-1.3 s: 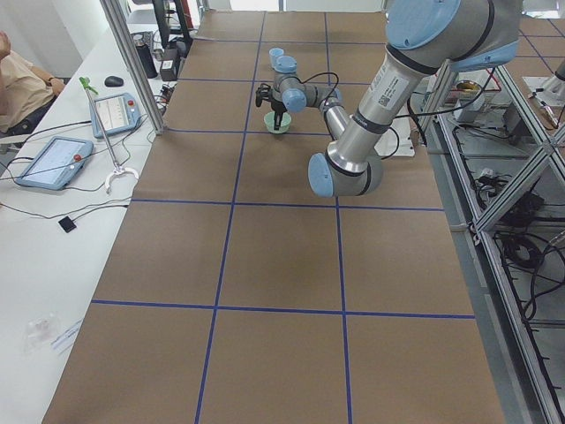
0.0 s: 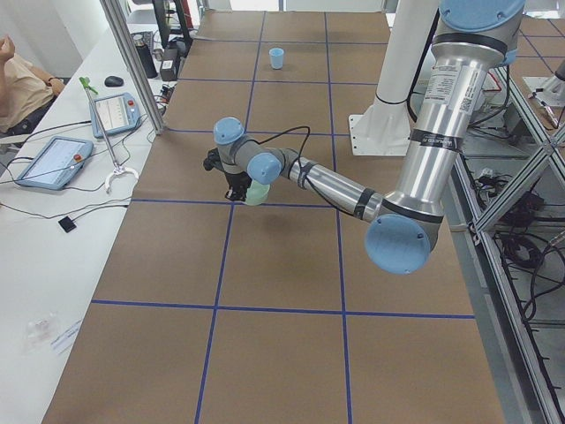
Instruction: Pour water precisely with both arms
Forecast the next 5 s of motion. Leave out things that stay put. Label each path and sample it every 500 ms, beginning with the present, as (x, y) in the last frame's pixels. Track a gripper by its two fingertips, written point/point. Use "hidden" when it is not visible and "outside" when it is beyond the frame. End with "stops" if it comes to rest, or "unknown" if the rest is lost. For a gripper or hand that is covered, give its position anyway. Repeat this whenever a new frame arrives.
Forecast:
light green bowl: (254, 192) (253, 226) (253, 253) (254, 262) stops
robot's left gripper: (243, 197)/(244, 197) (239, 235)/(239, 234) (243, 261)/(243, 260) (238, 269)/(248, 259) (214, 271)/(232, 248) (205, 275)/(223, 250) (206, 296)/(225, 268) (221, 312)/(235, 281) (223, 310)/(233, 277) (224, 309)/(234, 276) (227, 314)/(239, 281)

